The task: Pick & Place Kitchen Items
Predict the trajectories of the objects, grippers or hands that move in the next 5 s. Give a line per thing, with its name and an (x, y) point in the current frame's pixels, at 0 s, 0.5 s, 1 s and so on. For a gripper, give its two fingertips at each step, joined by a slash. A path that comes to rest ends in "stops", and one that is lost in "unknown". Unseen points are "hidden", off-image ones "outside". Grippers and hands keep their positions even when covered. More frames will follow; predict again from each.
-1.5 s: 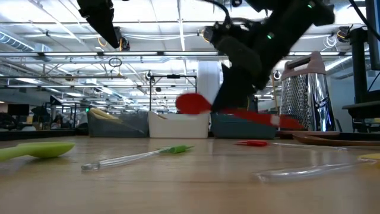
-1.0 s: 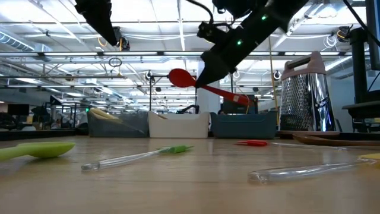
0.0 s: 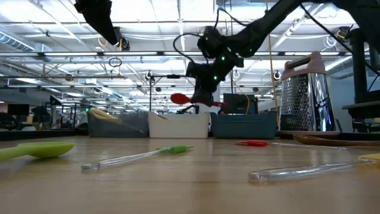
red silicone spoon: (198, 100) (197, 107) (196, 114) (196, 117) (196, 117) (194, 117) (188, 117) stops
robot's left gripper: (117, 45)/(117, 44) (117, 45)/(117, 44) (117, 45)/(117, 44) (116, 46)/(116, 44) (116, 46)/(116, 44) (116, 46)/(116, 44) (116, 46)/(116, 44) (116, 46)/(116, 44) (113, 47)/(115, 43) (99, 52)/(106, 45) (63, 66)/(77, 54)
robot's right gripper: (194, 100)/(195, 99) (195, 113)/(195, 113) (188, 113)/(189, 110) (196, 103)/(197, 100) (216, 91)/(219, 88) (224, 100)/(227, 98) (212, 102)/(215, 100) (214, 103)/(216, 100) (222, 104)/(223, 99) (211, 113)/(211, 110) (199, 113)/(199, 109)

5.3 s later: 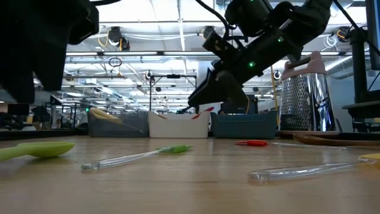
lime green spoon: (27, 151) (27, 151) (27, 151) (35, 150) (45, 100) (64, 72) (102, 74) (137, 63) (147, 80) (157, 97) (165, 108)
robot's left gripper: (29, 104)/(52, 92) outside/(20, 132) outside outside (26, 107)/(27, 107) (70, 77)/(70, 77) (118, 74)/(118, 74) (142, 62)/(143, 62) (164, 78)/(164, 78) (163, 100)/(163, 100) (161, 112)/(160, 113)
robot's right gripper: (192, 103)/(193, 100) (189, 98)/(189, 94) (188, 98)/(189, 94) (189, 98)/(189, 94) (193, 104)/(194, 101) (206, 118)/(207, 116) (218, 132)/(219, 131) (218, 128)/(219, 128) (216, 125)/(217, 125) (214, 123)/(215, 122) (213, 122)/(214, 121)

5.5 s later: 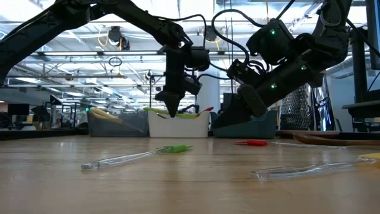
robot's left gripper: (173, 116)/(173, 117) (176, 117)/(175, 118) (176, 114)/(174, 118) (183, 97)/(181, 100) (185, 66)/(188, 65) (158, 33)/(162, 29) (137, 13)/(140, 9) (127, 34)/(131, 30) (128, 39)/(131, 35) stops
robot's right gripper: (215, 125)/(217, 125) (222, 131)/(223, 131) (222, 131)/(223, 131) (218, 126)/(219, 125) (217, 125)/(219, 124) (216, 123)/(219, 123) (216, 122)/(219, 124) (238, 97)/(240, 101) (331, 113)/(330, 116) (373, 122)/(373, 124) (377, 141)/(372, 139)

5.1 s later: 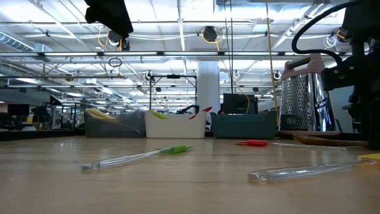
dark wooden spoon: (344, 142) (335, 132) (314, 110) (248, 57) (194, 28) (183, 71) (190, 102) (193, 113) stops
robot's left gripper: (129, 37)/(133, 33) (129, 37)/(133, 33) (130, 37)/(132, 33) (128, 37)/(130, 31) (128, 37)/(129, 32) (128, 39)/(130, 35) (128, 39)/(130, 35) (127, 39)/(128, 33) (126, 39)/(128, 33) (126, 39)/(128, 34) (120, 42)/(121, 36)
robot's right gripper: (377, 145)/(371, 142) (377, 148)/(376, 148) (324, 115)/(324, 115) (238, 57)/(238, 57) (186, 19)/(186, 19) (186, 80)/(187, 79) (194, 106)/(194, 105) (189, 104)/(191, 103) (188, 106)/(191, 103) (184, 87)/(186, 85) (189, 87)/(190, 87)

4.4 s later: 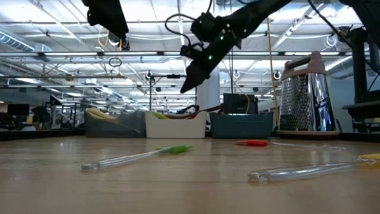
red brush with clear handle: (289, 145) (289, 145) (289, 145) (289, 145) (289, 145) (287, 142) (281, 135) (276, 128) (253, 99) (240, 76) (243, 101)
robot's left gripper: (126, 39)/(128, 33) (122, 42)/(123, 37) (115, 37)/(115, 29) (112, 33)/(111, 25) (113, 33)/(112, 25) (114, 33)/(113, 26) (114, 33)/(113, 26) (114, 34)/(113, 26) (116, 34)/(116, 28) stops
robot's right gripper: (184, 92)/(186, 89) (188, 87)/(189, 86) (193, 96)/(192, 95) (228, 123)/(230, 122) (257, 141)/(260, 138) (255, 148)/(260, 145) (252, 148)/(257, 145) (252, 147)/(253, 146) (227, 96)/(227, 96) (219, 69)/(219, 68) (227, 97)/(227, 96)

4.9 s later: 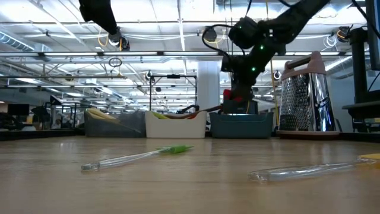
red brush with clear handle: (244, 99) (241, 112) (241, 117) (241, 119) hidden hidden hidden hidden hidden hidden hidden
robot's left gripper: (116, 34)/(115, 28) (116, 34)/(115, 28) (117, 34)/(116, 28) (117, 34)/(116, 28) (117, 34)/(116, 28) (116, 34)/(115, 27) (102, 26)/(102, 16) (84, 26)/(89, 13) (12, 51)/(24, 48) outside outside
robot's right gripper: (231, 95)/(232, 94) (227, 108)/(227, 108) (229, 112)/(229, 110) (228, 118)/(228, 115) (228, 111)/(229, 105) (227, 97)/(229, 93) (231, 92)/(232, 90) (237, 79)/(236, 77) (235, 72)/(234, 70) stops

